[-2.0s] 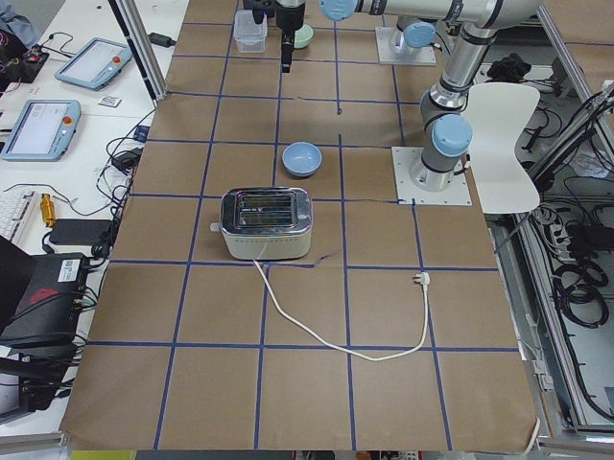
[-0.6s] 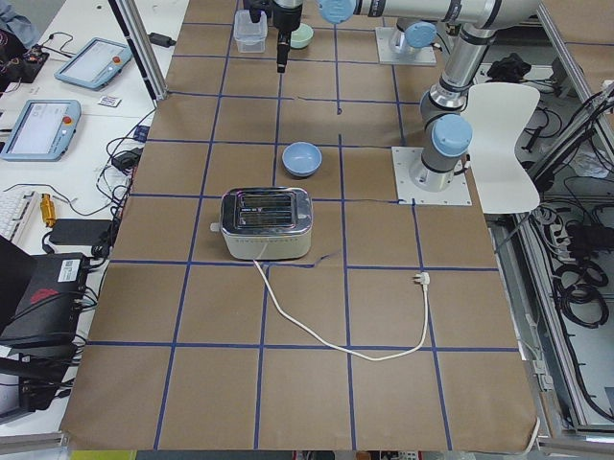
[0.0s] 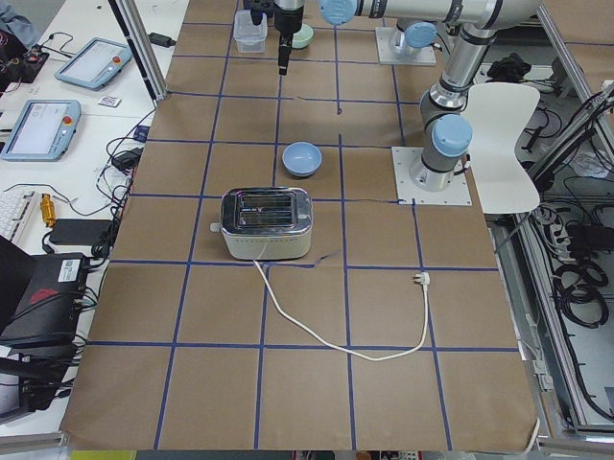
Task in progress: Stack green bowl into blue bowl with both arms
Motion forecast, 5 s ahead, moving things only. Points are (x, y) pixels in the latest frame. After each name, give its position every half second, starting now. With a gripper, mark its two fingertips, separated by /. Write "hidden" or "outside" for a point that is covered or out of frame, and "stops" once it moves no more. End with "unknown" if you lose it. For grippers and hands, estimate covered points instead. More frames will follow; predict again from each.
blue bowl: (301, 159) (301, 159) (301, 159) (301, 159) (301, 159) (301, 159) (301, 158) (297, 136) (293, 115) (291, 95) (291, 77)
robot's left gripper: (284, 77)/(287, 58) (284, 77)/(287, 59) (283, 82)/(285, 64) (279, 122)/(282, 102) (287, 179)/(287, 157) (298, 189)/(296, 168) (303, 189)/(301, 170) (300, 171)/(300, 169) (295, 138)/(295, 137) (295, 101)/(294, 100) (293, 91)/(292, 90)
robot's right gripper: outside outside outside outside outside (300, 6)/outside (292, 28)/(297, 15) (295, 45)/(299, 32) (297, 53)/(302, 41) (299, 54)/(302, 48) (298, 50)/(299, 48)

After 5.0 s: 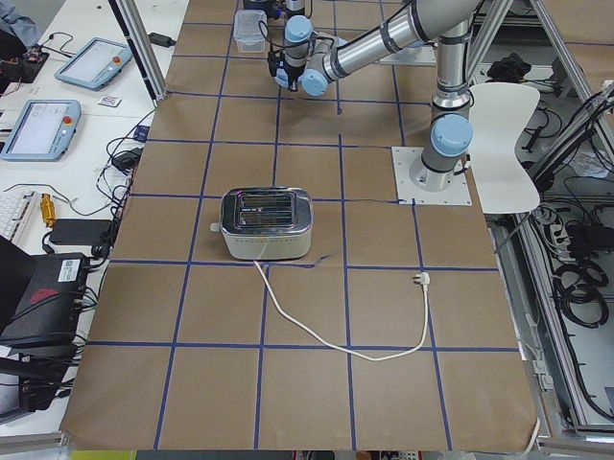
blue bowl: (291, 77) (290, 82) (289, 88) stops
green bowl: hidden hidden (293, 14) (292, 14) (291, 13) hidden (287, 40) (288, 52) (289, 67) (290, 77) (290, 83)
robot's left gripper: (293, 91)/(293, 89) (290, 98)/(290, 96) (290, 101)/(290, 100) (290, 103)/(290, 101) (284, 104)/(283, 88) (274, 90)/(277, 72) (287, 71)/(291, 53) (283, 71)/(285, 52) (281, 75)/(284, 56) (283, 80)/(284, 61) (283, 81)/(284, 62)
robot's right gripper: (299, 51)/(299, 48) (293, 40)/(293, 39) (289, 28)/(289, 27) (287, 26)/(287, 26) (284, 27)/(285, 26) (282, 32)/(282, 31) (276, 50)/(277, 49) (279, 67)/(280, 66) (277, 81)/(278, 80) (279, 88)/(280, 87) (281, 90)/(282, 89)

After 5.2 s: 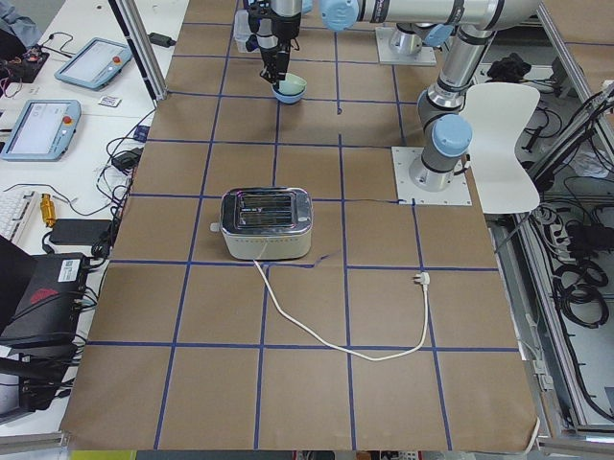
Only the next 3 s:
robot's right gripper: (279, 90)/(282, 88) (267, 86)/(279, 76) (257, 58)/(268, 47) (264, 31)/(271, 17) (283, 5)/outside outside outside

